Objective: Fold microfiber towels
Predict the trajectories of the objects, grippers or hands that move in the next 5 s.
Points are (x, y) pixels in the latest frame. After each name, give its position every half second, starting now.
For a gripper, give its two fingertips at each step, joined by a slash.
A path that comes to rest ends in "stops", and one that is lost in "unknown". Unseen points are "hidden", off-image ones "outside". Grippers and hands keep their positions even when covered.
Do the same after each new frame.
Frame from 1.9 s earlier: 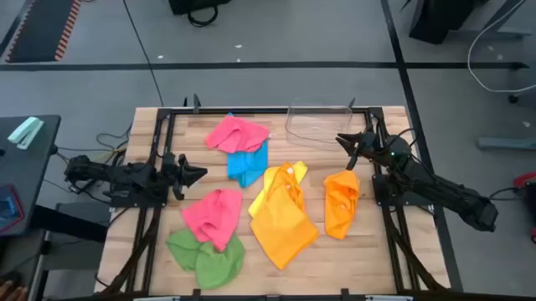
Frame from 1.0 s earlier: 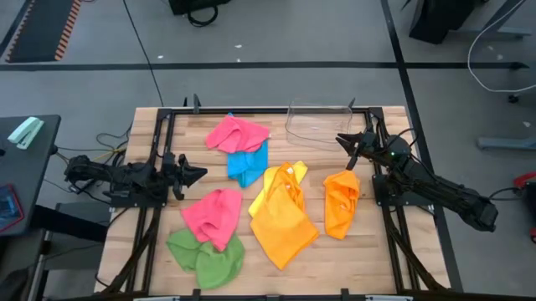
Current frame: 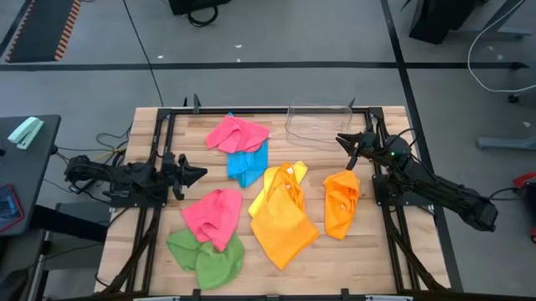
robot's left gripper: (208, 171)/(208, 172) (206, 171)/(206, 172) (204, 184)/(203, 185) (212, 171)/(212, 173) (220, 179)/(220, 181) (219, 191)/(222, 197) (220, 166)/(224, 172) (209, 151)/(211, 156) (210, 141)/(214, 147) (207, 141)/(210, 147) (206, 151)/(206, 152)
robot's right gripper: (335, 138)/(337, 134) (335, 138)/(337, 134) (335, 138)/(337, 135) (334, 142)/(335, 139) (335, 150)/(335, 146) (326, 165)/(326, 161) (323, 173)/(322, 169) stops

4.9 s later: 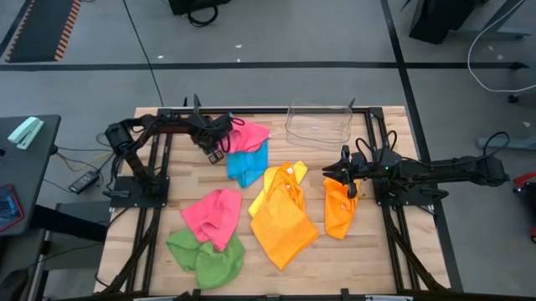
pink towel with white tag: (237, 135) (234, 138) (234, 138) (234, 138) (234, 138) (234, 138) (235, 138) (238, 140) (243, 151) (250, 162) (253, 160)
robot's left gripper: (207, 148)/(208, 150) (202, 157)/(202, 157) (206, 160)/(206, 160) (198, 152)/(195, 158) (201, 150)/(196, 158) (204, 150)/(201, 157) (205, 155)/(205, 156) (213, 158)/(213, 159) (230, 158)/(230, 159) (243, 139)/(244, 140) (249, 136)/(250, 137)
robot's right gripper: (322, 174)/(322, 169) (322, 174)/(321, 170) (322, 175)/(321, 171) (322, 177)/(321, 173) (322, 177)/(321, 173) (322, 177)/(321, 173) (322, 177)/(321, 173) (322, 178)/(321, 174) (323, 184)/(322, 179) (315, 182)/(315, 177) (292, 190)/(291, 185)

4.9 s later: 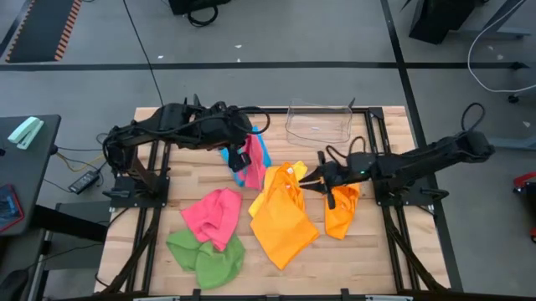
pink towel with white tag: (252, 161) (255, 160) (258, 160) (260, 161) (263, 168) (269, 189) (276, 213) (281, 230) (280, 220) stops
robot's left gripper: (249, 135)/(250, 137) (254, 135)/(255, 136) (258, 134)/(259, 136) (257, 135)/(258, 136) (251, 152)/(251, 154) (248, 174)/(247, 176) (245, 207)/(244, 209) (242, 216)/(242, 216) stops
robot's right gripper: (297, 188)/(296, 183) (280, 193)/(280, 183) (273, 188)/(274, 177) (271, 184)/(272, 180) (286, 179)/(286, 178) (292, 195)/(292, 195) (309, 231)/(309, 230) (314, 210)/(313, 209) (311, 190)/(311, 189) (307, 193)/(307, 192) (307, 198)/(307, 197)

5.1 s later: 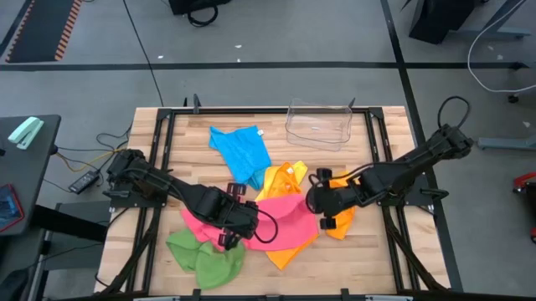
robot's left gripper: (243, 216)/(243, 217) (242, 229)/(242, 229) (246, 236)/(246, 237) (246, 242)/(246, 243) (246, 246)/(246, 248) (248, 243)/(245, 251) (248, 242)/(246, 248) (247, 241)/(245, 248) (246, 245)/(245, 245) (244, 242)/(244, 243) (240, 238)/(240, 239)
robot's right gripper: (307, 203)/(307, 202) (308, 217)/(308, 216) (310, 226)/(310, 225) (311, 232)/(311, 231) (310, 237)/(310, 237) (309, 237)/(309, 236) (309, 236)/(308, 236) (308, 237)/(308, 236) (309, 239)/(308, 237) (313, 245)/(311, 236) (314, 245)/(312, 236)

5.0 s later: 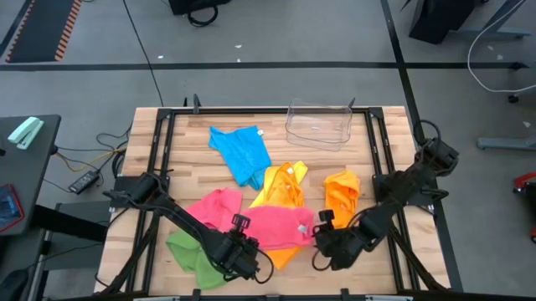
robot's left gripper: (240, 238)/(240, 239) (241, 237)/(240, 238) (241, 237)/(241, 239) (241, 237)/(241, 238) (241, 237)/(241, 238) (246, 242)/(242, 250) (249, 237)/(245, 242) (238, 248)/(234, 254) (244, 239)/(239, 248) (255, 246)/(251, 255) (254, 248)/(250, 256)
robot's right gripper: (314, 245)/(312, 236) (310, 247)/(308, 239) (308, 239)/(308, 238) (312, 241)/(312, 240) (320, 249)/(320, 249) (320, 253)/(319, 248) stops

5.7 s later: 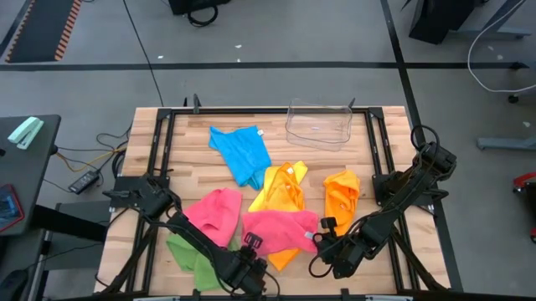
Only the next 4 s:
robot's left gripper: (252, 252)/(251, 253) (250, 246)/(250, 246) (248, 241)/(248, 242) (244, 240)/(243, 242) (243, 242)/(241, 244) (243, 239)/(240, 244) (243, 240)/(243, 241) (247, 239)/(247, 240) (247, 232)/(247, 232)

